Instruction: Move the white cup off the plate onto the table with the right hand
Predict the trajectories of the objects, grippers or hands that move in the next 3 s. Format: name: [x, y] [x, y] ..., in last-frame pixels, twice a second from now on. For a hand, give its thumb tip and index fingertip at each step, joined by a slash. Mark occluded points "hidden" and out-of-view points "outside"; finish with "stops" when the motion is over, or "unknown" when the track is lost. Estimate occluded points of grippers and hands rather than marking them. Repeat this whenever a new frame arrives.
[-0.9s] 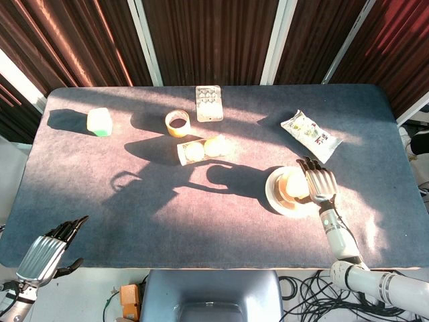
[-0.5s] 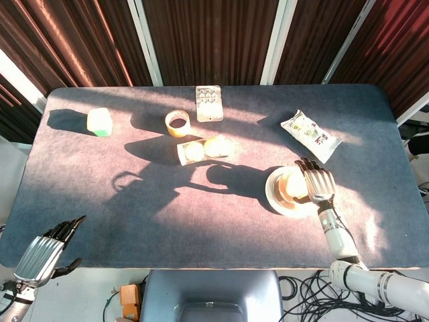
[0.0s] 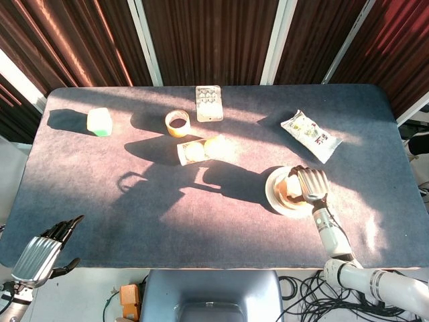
white cup: [297, 185] [298, 184] [265, 192] [229, 204] [223, 205] stops
right robot hand: [288, 197]/[290, 175] [286, 193]/[291, 175] [253, 199]/[255, 182] [219, 214]/[220, 197] [218, 215]/[210, 177] [287, 225]/[288, 182] [329, 231]/[334, 185]

